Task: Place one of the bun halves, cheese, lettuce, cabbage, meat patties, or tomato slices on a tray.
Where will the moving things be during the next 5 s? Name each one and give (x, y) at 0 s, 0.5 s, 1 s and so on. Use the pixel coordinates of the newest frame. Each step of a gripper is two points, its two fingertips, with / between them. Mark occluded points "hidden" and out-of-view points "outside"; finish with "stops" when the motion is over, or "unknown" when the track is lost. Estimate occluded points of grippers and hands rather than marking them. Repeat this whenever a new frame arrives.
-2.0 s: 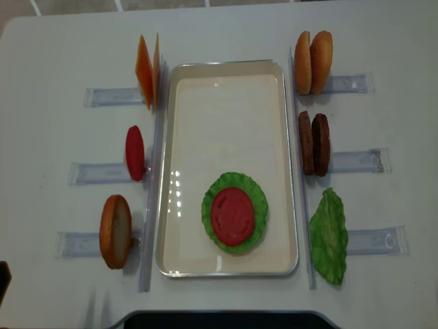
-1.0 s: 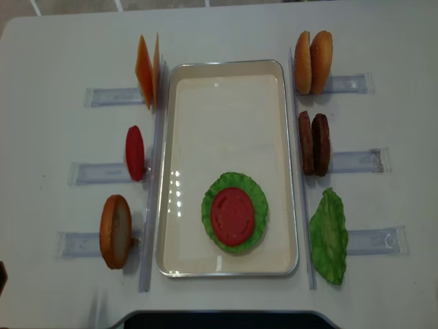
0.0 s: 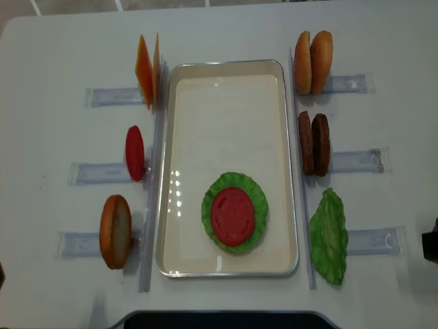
right gripper: outside (419, 173)/(437, 179) (399, 125)/(436, 129) (375, 115)/(419, 117) (329, 119)/(372, 119) (295, 132)/(340, 130) (277, 142)/(322, 139) (277, 142)/(321, 139) (282, 138)/(326, 134) (279, 145)/(323, 140) (279, 149)/(322, 143)

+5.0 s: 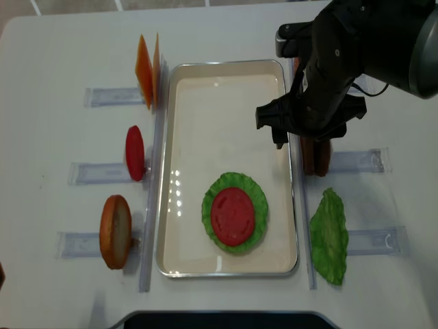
brown meat patty: (306, 143) (306, 143) (305, 143) (307, 141) (308, 138) (286, 141) (248, 164) (218, 191) (202, 206) (214, 204) (222, 206)
right gripper: (279, 149)/(322, 143) (281, 153)/(320, 146) (298, 147)/(311, 145) (301, 143)/(313, 141) (302, 139)/(314, 137) (281, 138)/(290, 139) (244, 159)/(250, 162) (217, 185)/(222, 190) (203, 200)/(206, 206) (216, 197)/(218, 202) (224, 198)/(226, 203)

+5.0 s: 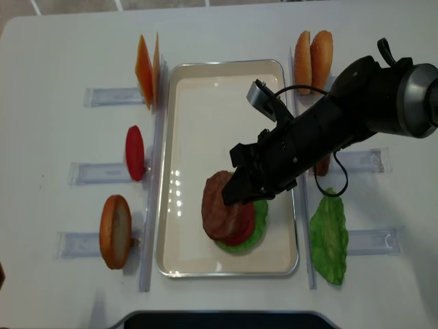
brown meat patty: (222, 206) (225, 205) (229, 208) (231, 212) stops
right gripper: (224, 198)/(226, 203) (225, 197)/(228, 202) (231, 207)/(227, 206) (246, 195)/(243, 194) (284, 170)/(280, 168) (366, 140)/(362, 138) (426, 139)/(422, 137) outside outside outside outside

